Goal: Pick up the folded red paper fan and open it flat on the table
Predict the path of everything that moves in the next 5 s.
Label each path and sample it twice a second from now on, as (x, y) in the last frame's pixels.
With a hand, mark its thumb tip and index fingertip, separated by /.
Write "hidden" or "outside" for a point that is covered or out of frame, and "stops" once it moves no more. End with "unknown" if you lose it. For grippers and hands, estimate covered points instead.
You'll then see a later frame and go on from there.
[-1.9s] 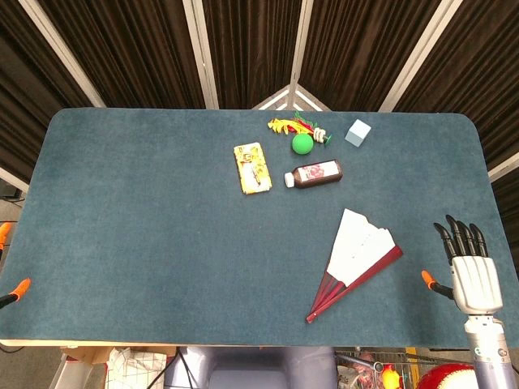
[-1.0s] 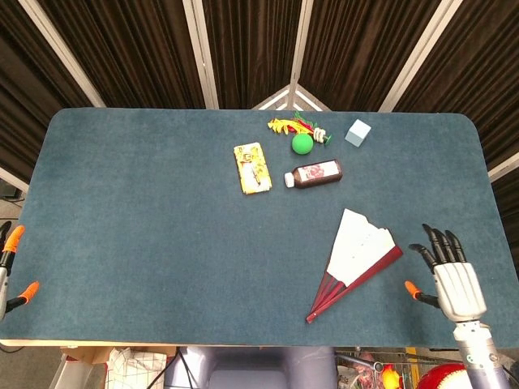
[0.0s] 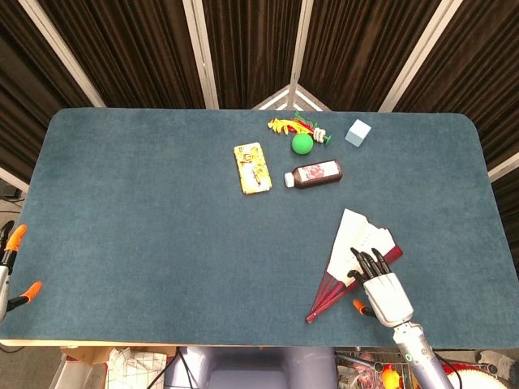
red and white paper folding fan: (354, 258) (354, 258) (354, 257) (354, 255) (358, 251) (365, 242) (361, 218) (335, 193) (287, 197) (251, 207) (234, 219)
left robot hand: (41, 282)/(25, 225) (39, 281)/(24, 224) (41, 282)/(26, 226) (42, 282)/(27, 227) (41, 282)/(26, 227) (45, 282)/(32, 226) (62, 277)/(55, 222) (89, 264)/(85, 210) (123, 245)/(121, 193) (157, 235)/(154, 184) (185, 236)/(184, 187)
right robot hand: (354, 301)/(349, 276) (354, 294)/(350, 273) (354, 288)/(353, 274) (354, 284)/(354, 273) (354, 280)/(354, 270) (355, 264)/(357, 256) (351, 234)/(353, 227) (326, 209)/(328, 202) (279, 211)/(280, 204) (242, 222)/(242, 214) (226, 234)/(225, 226)

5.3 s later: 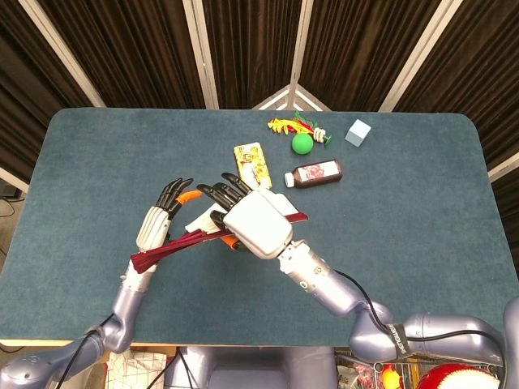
red and white paper folding fan: (230, 221) (236, 221) (243, 224) (250, 223) (263, 202) (267, 194) (280, 194) (291, 192) (292, 192) (292, 195) (291, 204)
left robot hand: (197, 239)/(200, 193) (220, 239)/(217, 197) (228, 236)/(229, 206) (227, 228)/(232, 216) (207, 221)/(209, 210) (187, 210)/(188, 203) (173, 204)/(175, 198) (176, 218)/(177, 189) (193, 232)/(192, 187) (215, 238)/(212, 195) (232, 242)/(236, 213)
right robot hand: (222, 237)/(222, 229) (229, 236)/(229, 228) (237, 237)/(236, 229) (246, 234)/(245, 226) (276, 215)/(276, 206) (297, 204)/(297, 195) (309, 200)/(310, 192) (307, 197)/(308, 189) (298, 199)/(298, 191) (288, 205)/(288, 196) (281, 213)/(281, 204)

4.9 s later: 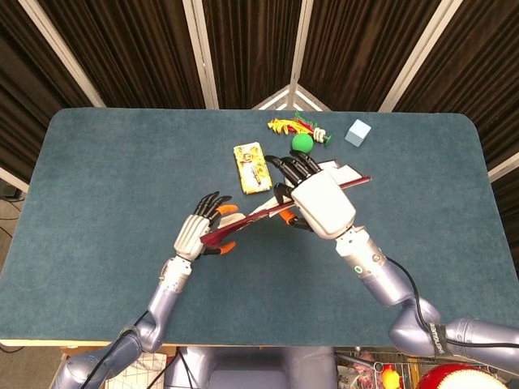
red and white paper folding fan: (290, 203) (292, 207) (301, 196) (277, 181) (265, 173) (261, 169) (257, 187) (242, 214) (238, 210) stops
left robot hand: (234, 243)/(238, 208) (224, 240)/(228, 231) (226, 240)/(225, 230) (203, 211)/(203, 201) (182, 200)/(181, 190) (160, 198)/(159, 189) (166, 208)/(168, 186) (151, 230)/(157, 157) (120, 210)/(116, 154) (95, 226)/(86, 170) (75, 266)/(61, 210)
right robot hand: (281, 211)/(281, 203) (285, 219)/(285, 211) (305, 200)/(305, 191) (319, 188)/(320, 178) (326, 186)/(327, 177) (331, 188)/(333, 180) (336, 193)/(337, 182) (344, 190)/(340, 167) (344, 192)/(340, 169) (345, 206)/(341, 183) (365, 246)/(361, 220)

